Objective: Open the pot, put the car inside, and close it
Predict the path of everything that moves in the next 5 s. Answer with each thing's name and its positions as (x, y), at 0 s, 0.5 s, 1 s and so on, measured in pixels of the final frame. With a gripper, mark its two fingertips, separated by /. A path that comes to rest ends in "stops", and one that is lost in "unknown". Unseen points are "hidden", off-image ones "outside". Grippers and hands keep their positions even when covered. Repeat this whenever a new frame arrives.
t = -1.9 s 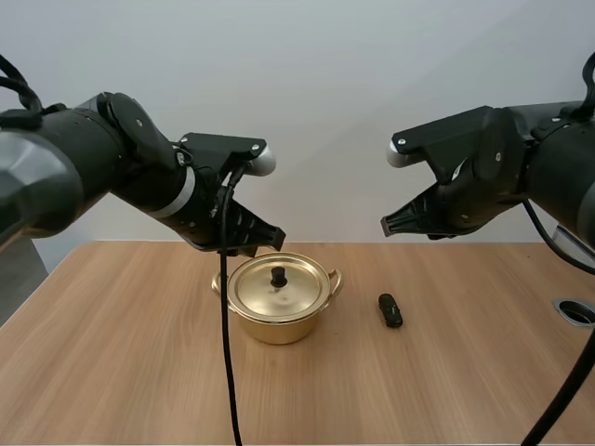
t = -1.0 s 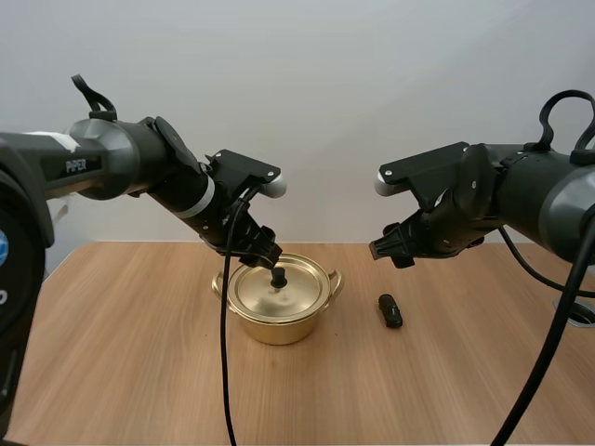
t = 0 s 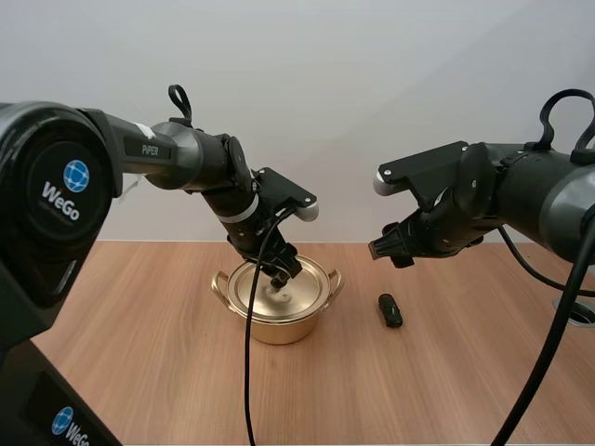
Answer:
gold pot lid with black knob: (279, 287) (279, 287) (278, 287) (277, 287) (277, 289) (282, 237) (269, 164) (264, 135) (265, 132) (265, 127) (265, 119)
left gripper: (279, 286)/(255, 266) (280, 286)/(256, 266) (280, 285)/(262, 270) (281, 284)/(269, 274) (281, 284)/(272, 277) (284, 233)/(276, 226) (271, 163)/(262, 155) (266, 133)/(258, 125) (267, 130)/(258, 123) (267, 126)/(258, 119) (266, 119)/(258, 112)
right gripper: (398, 268)/(434, 250) (396, 268)/(432, 250) (396, 268)/(432, 250) (396, 268)/(432, 251) (396, 268)/(432, 250) (392, 278)/(429, 262) (378, 293)/(418, 281) (373, 303)/(410, 294) (372, 311)/(410, 302) (378, 314)/(404, 308) (383, 309)/(401, 304)

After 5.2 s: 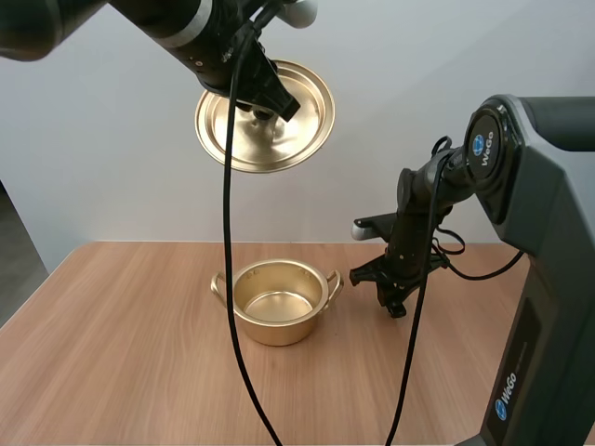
gold pot lid with black knob: (265, 116) (251, 63) (236, 11) (234, 0) (235, 0) (232, 0) (228, 0) (265, 83) (274, 188) (271, 245) (275, 274)
black toy car: (393, 301) (347, 279) (301, 256) (280, 283) (279, 299) (278, 303) (274, 307) (274, 307) (274, 307) hidden hidden
left gripper: (266, 116)/(258, 109) outside outside outside outside outside outside (267, 76)/(258, 71) (275, 185)/(267, 178) (273, 242)/(265, 234) (278, 270)/(270, 263)
right gripper: (384, 306)/(402, 300) (337, 283)/(355, 276) (291, 260)/(309, 253) (270, 287)/(287, 279) (269, 304)/(286, 295) (273, 292)/(291, 282) (278, 270)/(298, 258) (382, 211)/(401, 205) (409, 199)/(423, 193) (404, 192)/(417, 184) (404, 191)/(417, 183)

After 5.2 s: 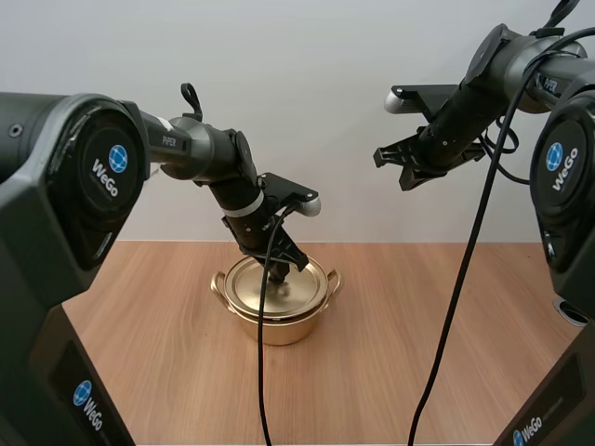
left gripper: (280, 282)/(271, 274) (272, 234)/(257, 224) (264, 186)/(242, 173) (257, 138)/(228, 123) (228, 76)/(192, 67) (160, 60)/(120, 54) (119, 103)/(82, 98) (140, 172)/(118, 170) (171, 241)/(161, 241) (166, 277)/(156, 277) (156, 302)/(146, 302)
right gripper: (404, 190)/(417, 183) (399, 185)/(412, 177) (393, 179)/(407, 172) (388, 174)/(402, 166) (393, 100)/(408, 93) (444, 43)/(459, 38) (474, 82)/(487, 81) (468, 165)/(480, 164) (449, 240)/(460, 240) (433, 283)/(444, 283) (423, 305)/(434, 305)

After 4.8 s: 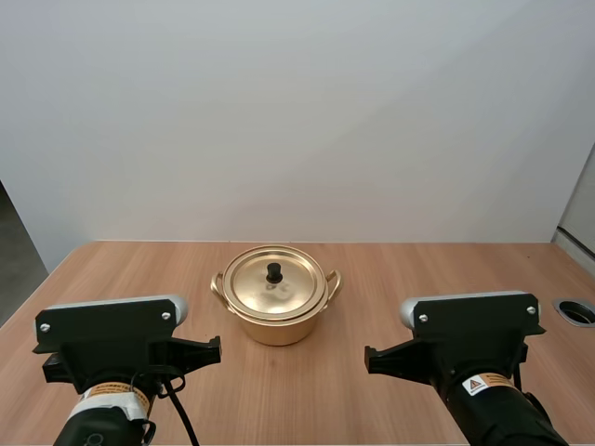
left gripper: (156, 302)/(146, 302) (156, 302)/(146, 302) (156, 302)/(146, 302) (156, 302)/(146, 302) (156, 302)/(146, 302) (157, 302)/(147, 302) (164, 303)/(154, 304) (183, 309)/(173, 312) (175, 308)/(165, 311) (154, 304)/(143, 304) (154, 303)/(144, 303)

